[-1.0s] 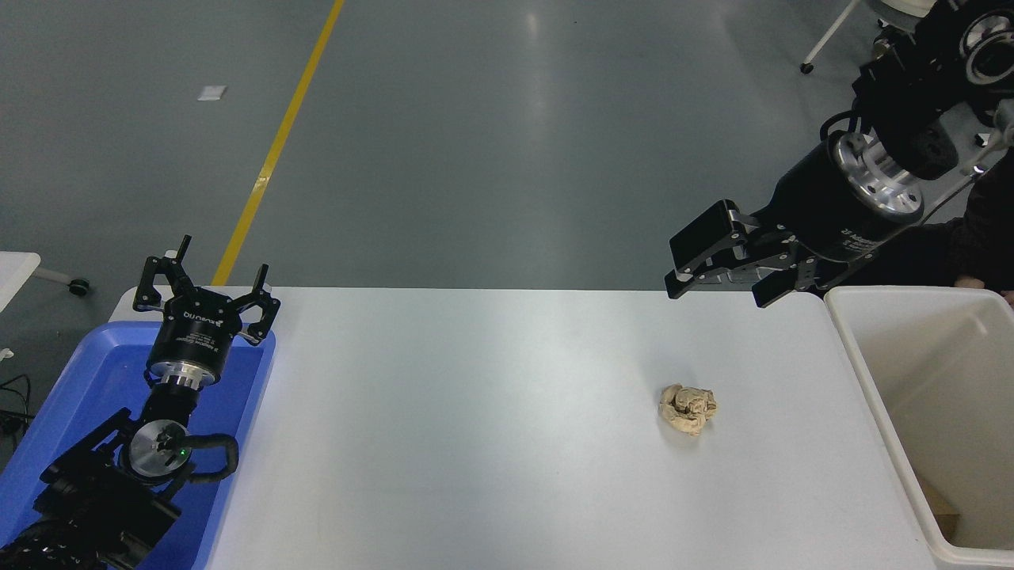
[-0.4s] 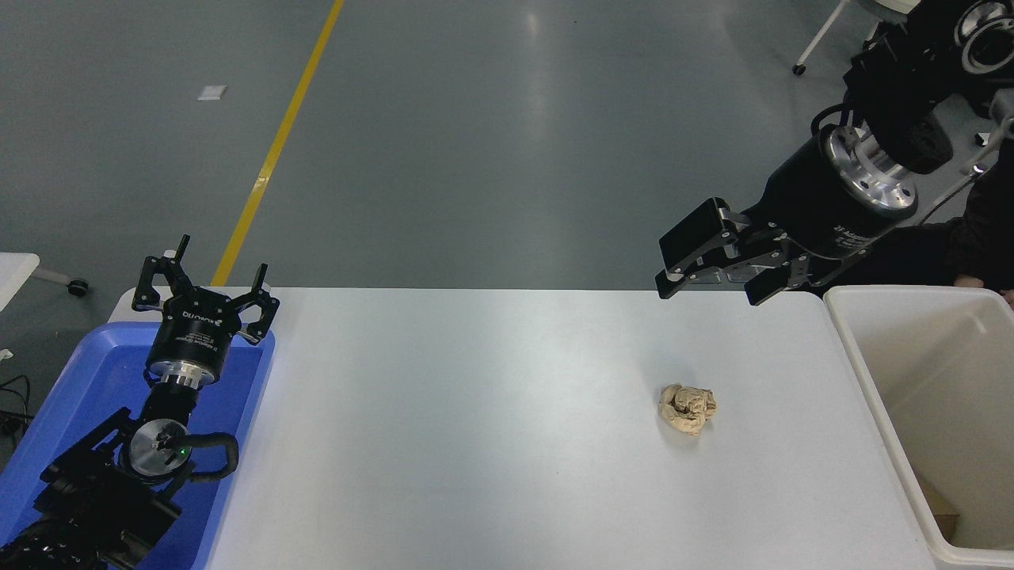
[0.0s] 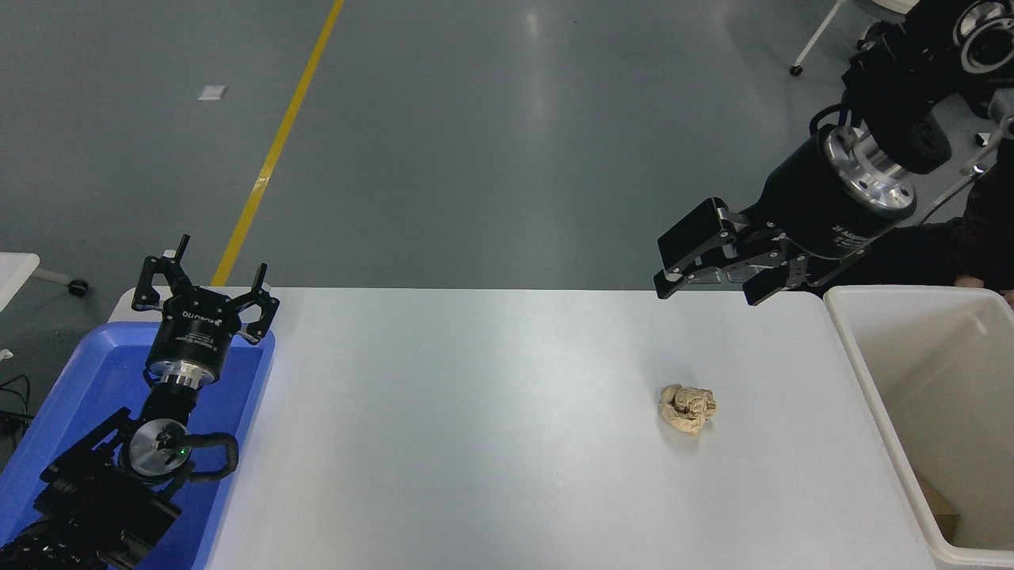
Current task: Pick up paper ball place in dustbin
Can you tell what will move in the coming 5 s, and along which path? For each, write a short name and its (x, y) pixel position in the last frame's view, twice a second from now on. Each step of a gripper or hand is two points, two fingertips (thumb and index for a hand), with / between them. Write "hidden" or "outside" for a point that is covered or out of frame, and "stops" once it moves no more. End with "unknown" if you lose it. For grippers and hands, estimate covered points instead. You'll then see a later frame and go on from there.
crumpled brown paper ball: (688, 409) (688, 409) (688, 409) (688, 409) (688, 409) (688, 409) (688, 409) (685, 413) (735, 342) (807, 249) (924, 250)
robot's right gripper: (666, 289)/(748, 297) (665, 289)/(747, 297) (665, 288)/(748, 296) (645, 296)/(721, 300) (616, 336)/(677, 332) (646, 381)/(704, 372) (660, 403)/(712, 397) (684, 405)/(684, 405) (740, 331)/(740, 331) (816, 239)/(816, 239) (937, 240)/(937, 240)

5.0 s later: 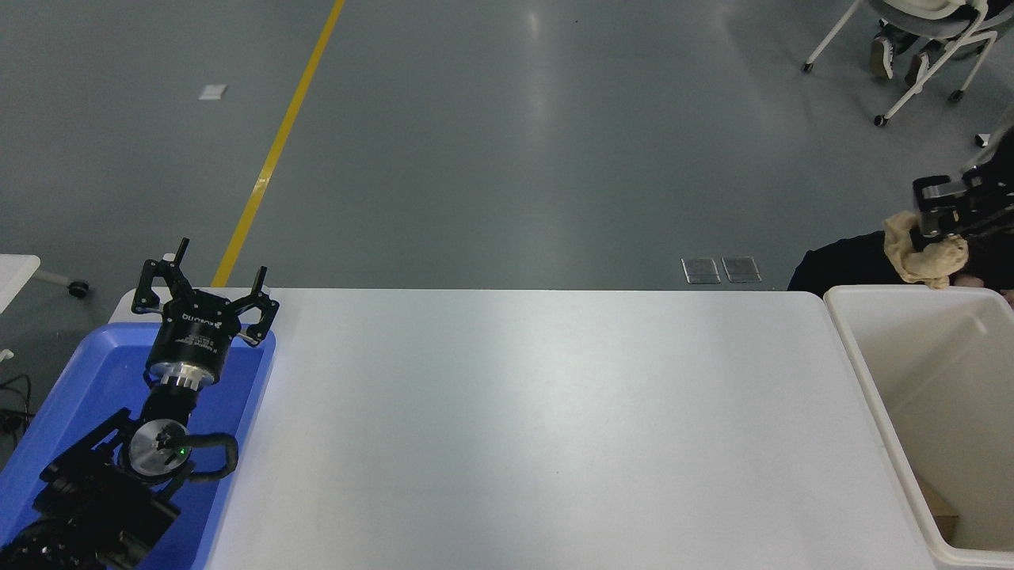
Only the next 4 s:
crumpled brown paper ball: (924, 250) hidden (992, 386) (967, 414) (949, 429) hidden hidden hidden hidden
crinkled silvery plastic wrapper: hidden hidden hidden hidden hidden hidden hidden (917, 372) (930, 241)
human hand on the right: outside outside outside outside outside outside (917, 484)/(919, 507) (928, 413)/(918, 427) (946, 264)/(935, 280)
robot's right gripper: (933, 239)/(933, 239) outside (1007, 379)/(1007, 379) (979, 419)/(979, 419) (954, 400)/(990, 460) (945, 379)/(983, 437) (897, 313)/(960, 351) (746, 311)/(823, 324) (639, 369)/(725, 360)

